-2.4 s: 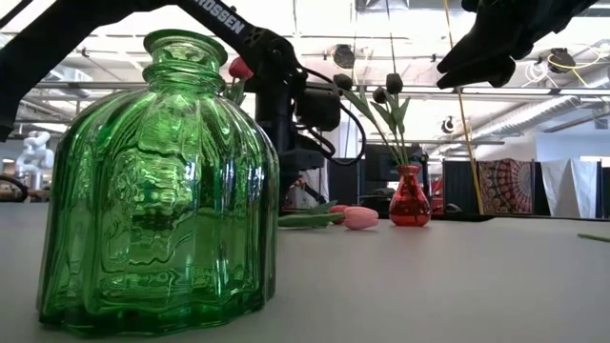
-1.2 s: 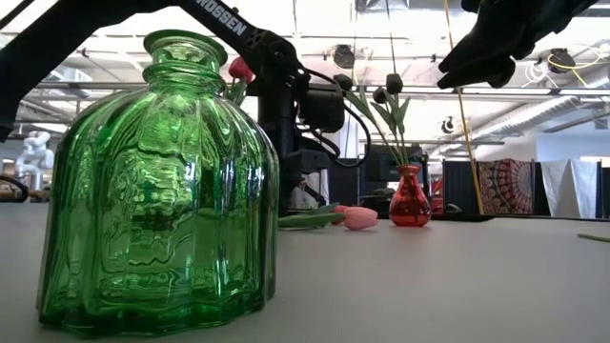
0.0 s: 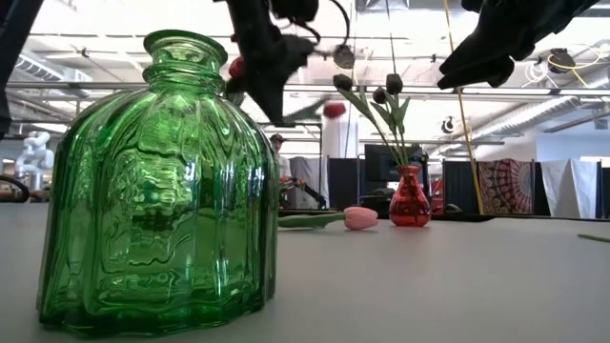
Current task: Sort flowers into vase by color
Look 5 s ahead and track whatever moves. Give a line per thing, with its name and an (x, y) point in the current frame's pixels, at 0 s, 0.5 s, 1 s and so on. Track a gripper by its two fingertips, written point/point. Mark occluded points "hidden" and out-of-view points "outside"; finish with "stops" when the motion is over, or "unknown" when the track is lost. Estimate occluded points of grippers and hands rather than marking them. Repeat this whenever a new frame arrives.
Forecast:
red tulip: (297, 114) (282, 16) (145, 8) hidden hidden (85, 19) (147, 21) (169, 30) (183, 36) (193, 40) (201, 46)
robot's left gripper: (277, 114)/(277, 114) (263, 28)/(263, 28) outside outside outside outside (157, 12)/(157, 12) (175, 37)/(175, 37) (196, 30)/(196, 30) (209, 42)/(209, 42) (217, 55)/(217, 55)

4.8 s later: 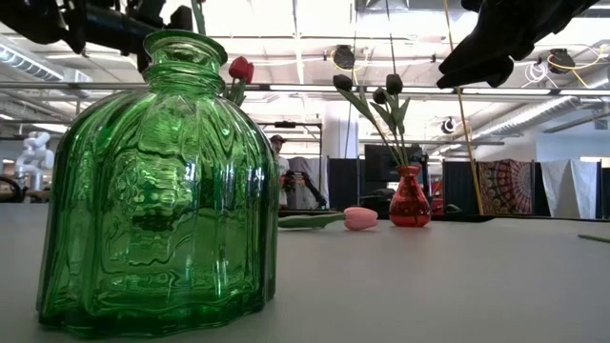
red tulip: (198, 43) (204, 51) (210, 56) (216, 59) (210, 59) (200, 59) (216, 81) (232, 103) stops
robot's left gripper: (212, 46)/(212, 46) (219, 55)/(219, 55) (221, 62)/(222, 61) (226, 63)/(227, 62) (216, 60)/(222, 53) (205, 75)/(212, 69) (196, 98)/(203, 94) (182, 120)/(190, 118) (157, 106)/(167, 104) (82, 109)/(97, 101) (70, 121)/(87, 113)

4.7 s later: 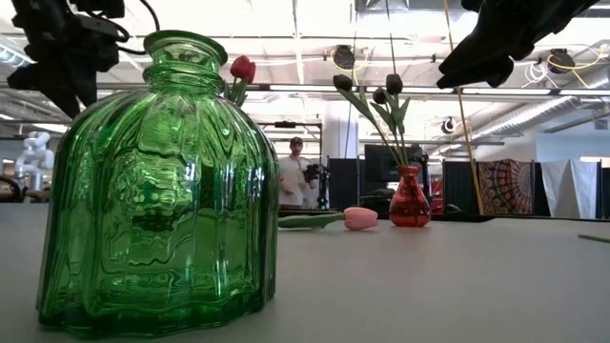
robot's left gripper: (82, 109)/(96, 99) (80, 123)/(101, 117) (93, 142)/(118, 140) (85, 154)/(110, 156) (66, 172)/(92, 174) (74, 158)/(101, 157) (112, 147)/(138, 139) (97, 170)/(126, 166) (90, 197)/(119, 198) (93, 213)/(123, 214) (93, 214)/(114, 215)

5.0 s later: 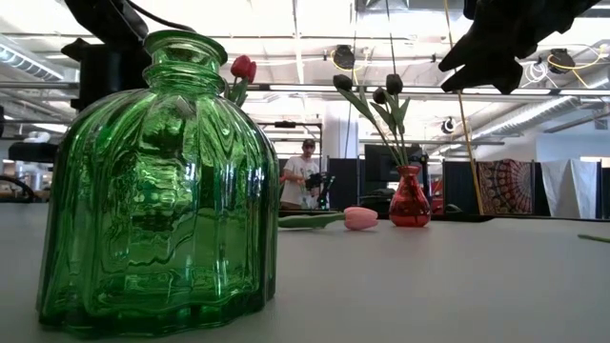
pink tulip: hidden hidden hidden hidden hidden (152, 41) (119, 20) hidden hidden hidden hidden
robot's left gripper: (93, 214)/(114, 215) (102, 215)/(103, 215) (77, 194)/(77, 194) (75, 154)/(75, 154) (94, 101)/(94, 101) (121, 55)/(121, 55) (115, 19)/(115, 19) outside outside outside outside

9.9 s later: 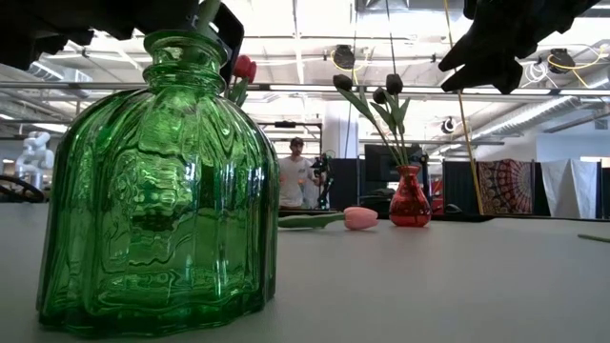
pink tulip: (204, 19) (192, 27) (180, 35) (168, 43) (149, 75) (133, 101) (132, 103) stops
green glass vase: (160, 195) (147, 195) (134, 195) (121, 195) stops

